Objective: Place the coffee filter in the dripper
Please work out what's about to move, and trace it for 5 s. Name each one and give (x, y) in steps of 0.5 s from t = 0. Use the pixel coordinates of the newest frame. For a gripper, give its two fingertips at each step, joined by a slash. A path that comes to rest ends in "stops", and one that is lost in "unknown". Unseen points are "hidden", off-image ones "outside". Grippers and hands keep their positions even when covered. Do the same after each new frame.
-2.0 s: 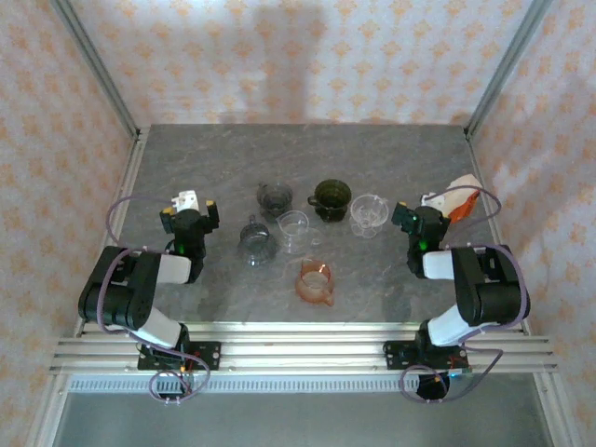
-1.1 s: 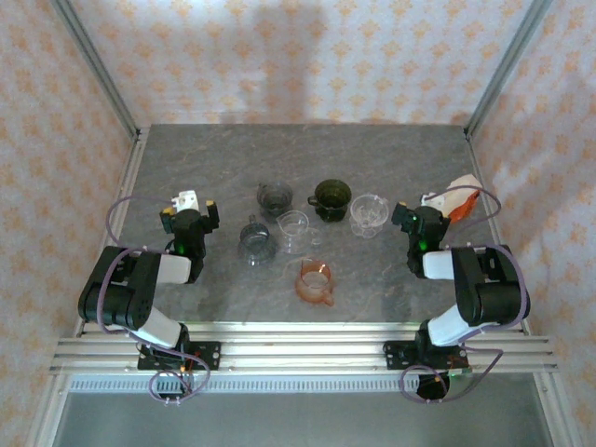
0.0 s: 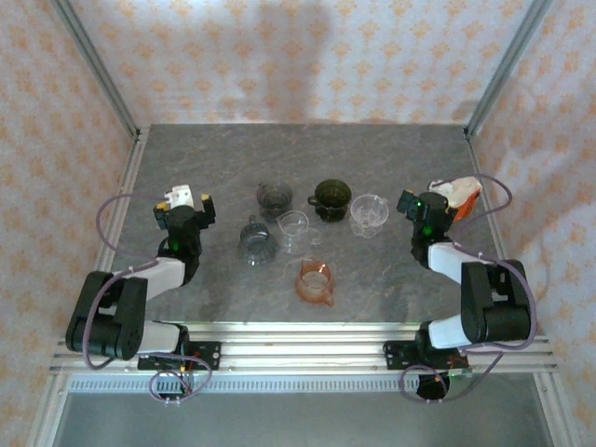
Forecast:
dark green dripper: (331, 200) (331, 200) (331, 200) (331, 200) (331, 200) (330, 200) (327, 199) (327, 190) (333, 188) (324, 223) (317, 260)
robot's left gripper: (167, 203)/(201, 197) (142, 208)/(166, 184) (158, 206)/(176, 180) (202, 199)/(219, 179) (228, 241)/(250, 229) (226, 247)/(247, 235) (225, 249)/(247, 237) (224, 249)/(247, 237) stops
robot's right gripper: (412, 194)/(443, 205) (430, 192)/(456, 214) (416, 188)/(440, 211) (365, 204)/(390, 212) (329, 192)/(348, 193) (338, 185)/(354, 185) (340, 190)/(346, 190) (341, 187)/(342, 187) (357, 174)/(357, 174) (344, 217)/(344, 217) (337, 253)/(337, 253)

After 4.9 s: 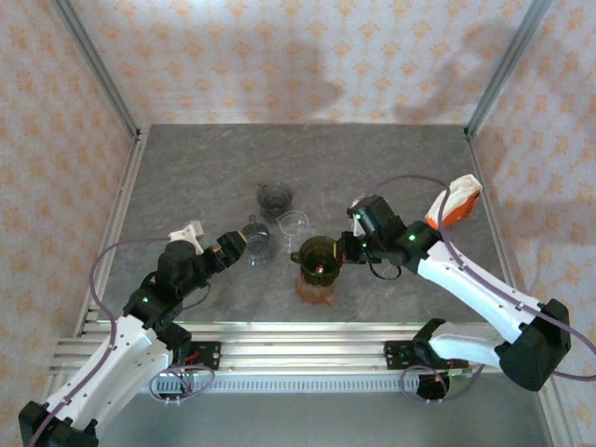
clear dripper: (369, 215) (369, 215) (369, 215) (369, 215) (369, 215) (369, 215) (359, 213) (353, 211) stops
robot's right gripper: (338, 251)/(338, 251) (334, 254)/(335, 254) (333, 256)/(336, 256) (334, 248)/(355, 250) (384, 211)/(406, 222) (378, 205)/(398, 218) (357, 200)/(375, 209) (374, 195)/(393, 206) (440, 211)/(451, 224) (450, 207)/(460, 217) (450, 209)/(456, 215)

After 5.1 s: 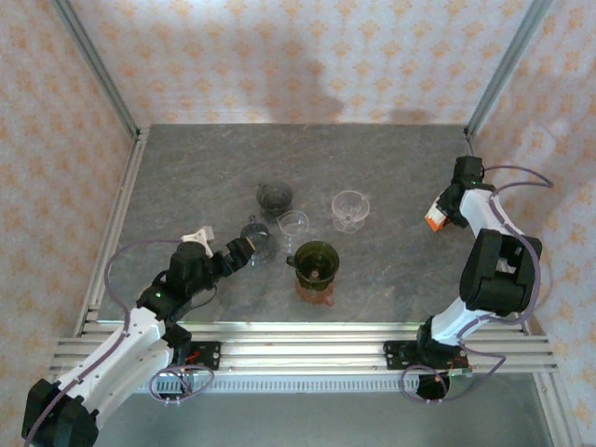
orange and white filter pack: (453, 202) (446, 202) (404, 187) (390, 188) stops
robot's right gripper: (450, 210)/(455, 215) (451, 213)/(451, 213) (416, 197)/(416, 197) (400, 196)/(400, 196) (395, 193)/(405, 194) (394, 179)/(404, 182) (387, 173)/(394, 177) (386, 168)/(392, 171) (387, 170)/(392, 172) (386, 171)/(390, 173) (386, 171)/(386, 171)

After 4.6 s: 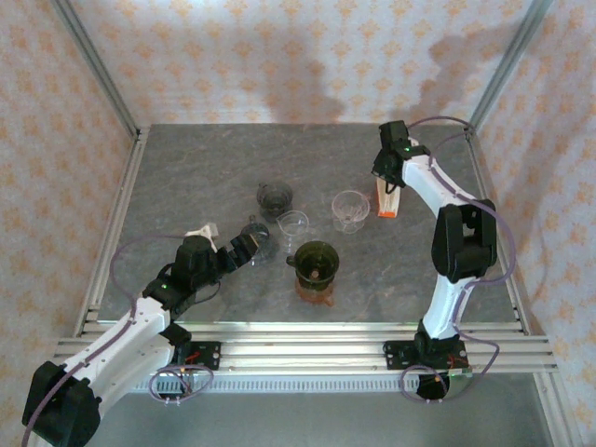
white paper coffee filter: hidden hidden hidden (399, 184) (373, 216) (346, 248) (329, 260) (318, 259) stops
robot's left gripper: (233, 256)/(254, 242) (233, 256)/(254, 242) (233, 256)/(254, 242) (234, 248)/(255, 235) (238, 249)/(256, 238) (246, 259)/(266, 249) (246, 255)/(266, 246) (249, 256)/(269, 247) (267, 252)/(283, 248) (284, 253)/(302, 256) (280, 254)/(297, 257)
robot's right gripper: (386, 171)/(390, 173) (385, 169)/(385, 169) (393, 164)/(393, 164) (403, 167)/(403, 167) (358, 215)/(358, 215) (338, 251)/(338, 251) (317, 246)/(317, 245) (305, 249)/(305, 249) (303, 245)/(319, 243) (324, 246)/(342, 244) (324, 247)/(338, 244)

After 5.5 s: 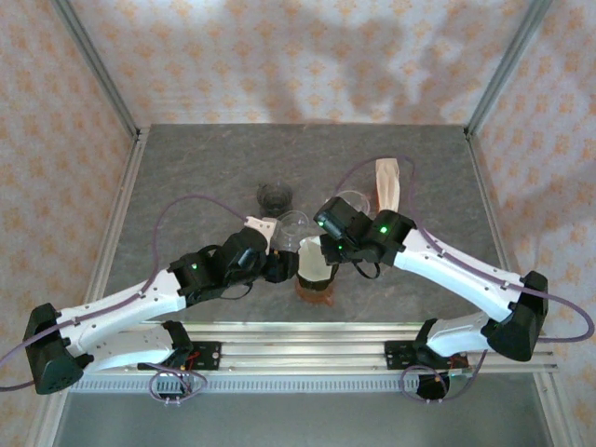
robot's right gripper: (330, 248)/(334, 247) (335, 248)/(335, 248) (332, 250)/(332, 250) (332, 251)/(333, 251) (328, 252)/(345, 248) (323, 255)/(344, 250) (318, 260)/(341, 254) (318, 265)/(341, 258) stops

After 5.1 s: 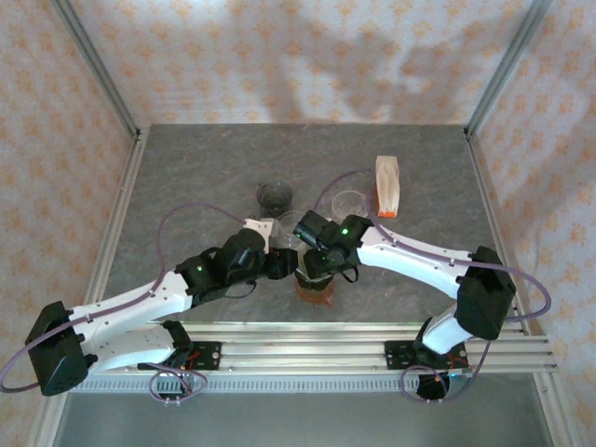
robot's left gripper: (286, 255)/(297, 256) (285, 255)/(298, 256) (285, 255)/(298, 256) (285, 255)/(298, 256) (285, 256)/(298, 256) (282, 256)/(301, 256) (277, 250)/(298, 251) (234, 239)/(250, 233) (236, 248)/(248, 244) (237, 242)/(244, 240) (238, 243)/(238, 243)
robot's right gripper: (316, 267)/(338, 261) (316, 255)/(339, 249) (332, 259)/(355, 255) (332, 261)/(356, 257) (333, 267)/(355, 263) (332, 259)/(356, 256) (339, 250)/(364, 249) (358, 253)/(382, 253) (362, 270)/(385, 271) (360, 276)/(382, 277) (356, 284)/(378, 284)

